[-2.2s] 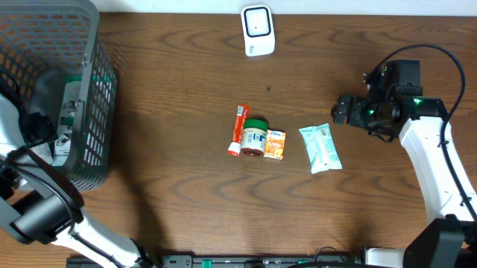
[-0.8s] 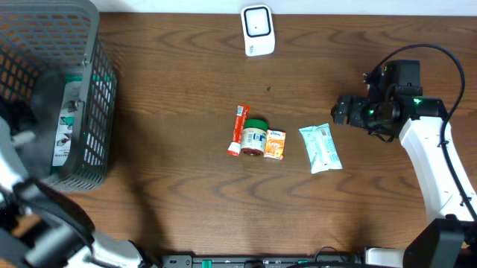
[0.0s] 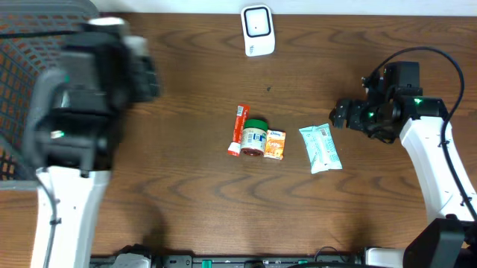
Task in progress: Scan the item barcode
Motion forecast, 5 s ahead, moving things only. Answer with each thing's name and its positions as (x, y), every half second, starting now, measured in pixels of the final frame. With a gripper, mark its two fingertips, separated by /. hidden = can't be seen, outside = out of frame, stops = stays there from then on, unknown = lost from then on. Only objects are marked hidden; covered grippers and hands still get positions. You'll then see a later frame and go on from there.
white tub with blue label: (136, 58) hidden hidden hidden (296, 150) stops
robot's left gripper: (118, 66)/(154, 63) (255, 106)/(284, 115) (286, 125)/(312, 135) (287, 131)/(311, 140) (285, 148)/(309, 156) (283, 146)/(313, 155) (280, 119)/(314, 127) (189, 99)/(229, 101) (101, 104)/(146, 92) (14, 102)/(55, 72) (12, 104)/(50, 80)
robot's right gripper: (332, 116)/(365, 125) (381, 96)/(412, 115) (367, 133)/(393, 154) (356, 145)/(379, 168) (356, 145)/(379, 168) (356, 145)/(379, 168) (362, 131)/(385, 154) (362, 117)/(386, 139) stops

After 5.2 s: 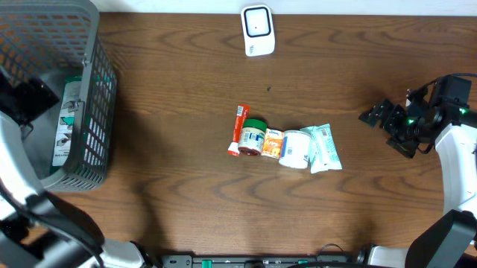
green 3M package: (71, 124) (71, 124) (71, 124) (72, 122) (73, 118) (71, 111) (42, 83) (58, 76) (137, 109) (174, 131) (199, 145)
robot's left gripper: (18, 117)/(50, 93) (50, 137)/(79, 118) (59, 144)/(87, 126) (71, 137)/(92, 124) (77, 130)/(94, 118) (88, 123)/(89, 123) (15, 73)/(16, 72) (30, 71)/(32, 70) (150, 118)/(151, 117) (186, 134)/(187, 134) (199, 147)/(200, 147)

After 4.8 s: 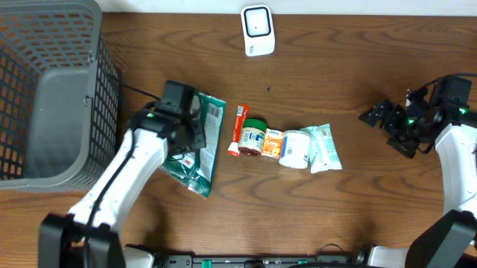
green 3M package: (195, 144) (206, 146) stops
robot's left gripper: (193, 142)/(194, 142) (190, 149)/(210, 146) (168, 133)/(170, 133) (117, 137)/(119, 136) (121, 137)/(123, 136) (143, 126)/(151, 123) (156, 122)/(187, 115) stops

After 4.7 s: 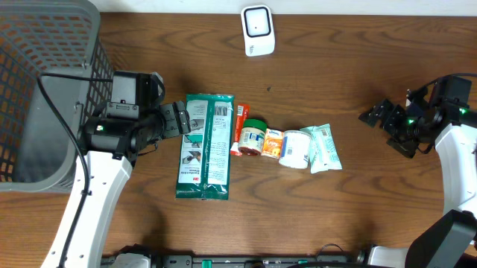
robot's right gripper: (362, 117)/(386, 139) (362, 117)/(386, 139) (362, 117)/(386, 139) (362, 117)/(386, 139) (362, 117)/(386, 139) (362, 117)/(386, 139) (362, 110)/(386, 131) (318, 127)/(332, 133) (283, 138)/(318, 140) (295, 131)/(331, 136) (327, 128)/(352, 135)

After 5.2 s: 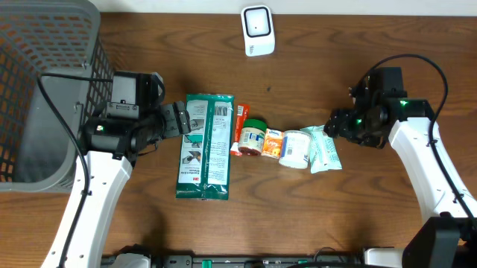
robot's right gripper: (326, 128)/(349, 134) (309, 128)/(339, 135) (281, 141)/(310, 144) (282, 143)/(312, 146) (283, 142)/(310, 145) (285, 142)/(308, 146) (281, 144)/(302, 147) (285, 147)/(291, 148) (300, 151)/(305, 152) (316, 154)/(317, 154) (318, 155)/(318, 155)

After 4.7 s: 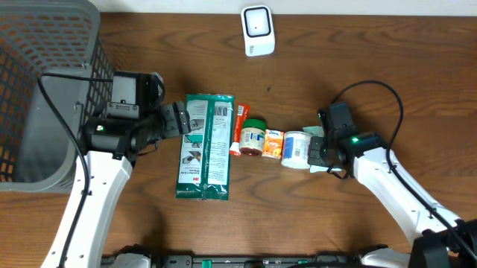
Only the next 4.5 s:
white tub with blue label: (297, 150) (294, 150) (282, 147) (282, 147) (294, 150) (295, 150) (302, 151) (306, 152) (303, 154) (297, 158)
jar with green lid: (253, 137) (252, 137) (240, 136) (239, 135) (244, 136) stops
orange tissue pack: (273, 144) (272, 144) (261, 141) (260, 141) (265, 142) stops
robot's right gripper: (320, 154)/(320, 154) (311, 150)/(311, 150) (296, 145)/(296, 145) (283, 140)/(283, 140) (279, 137)/(279, 137) (289, 151)/(289, 151) (306, 158)/(306, 158) (303, 143)/(312, 142) (284, 118)/(305, 115) (260, 118)/(280, 116)

